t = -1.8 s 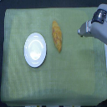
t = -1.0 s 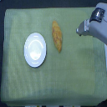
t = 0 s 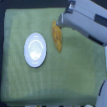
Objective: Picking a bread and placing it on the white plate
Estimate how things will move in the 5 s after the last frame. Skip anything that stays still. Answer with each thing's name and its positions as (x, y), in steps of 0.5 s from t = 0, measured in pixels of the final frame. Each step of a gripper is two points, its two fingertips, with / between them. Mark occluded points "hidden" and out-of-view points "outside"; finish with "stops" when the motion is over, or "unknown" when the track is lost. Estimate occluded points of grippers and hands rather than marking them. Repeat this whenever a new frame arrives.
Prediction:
golden bread loaf: (57, 36) (57, 36) (57, 36) (57, 36) (57, 37) (57, 38) (56, 39) (57, 38) (58, 38) (54, 39) (45, 40)
robot gripper: (61, 28)/(73, 30) (53, 26)/(65, 28) (52, 26)/(63, 29) (51, 27)/(62, 30) (49, 28)/(60, 31) (50, 31)/(61, 33) (52, 33)/(61, 35) (53, 32)/(61, 34) (55, 32)/(63, 34) (50, 33)/(58, 34) (41, 33)/(49, 34)

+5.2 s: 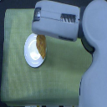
golden bread loaf: (41, 40) (32, 42) (32, 48) (32, 46) (33, 45) (33, 43) stops
robot gripper: (37, 34)/(45, 34) (28, 36)/(37, 36) (28, 42)/(36, 42) (27, 42)/(37, 42) (27, 42)/(37, 42) (26, 42)/(38, 42) (26, 42)/(38, 42) (25, 42)/(38, 41) (32, 31)/(46, 32) (47, 27)/(61, 29) (69, 30)/(82, 31)

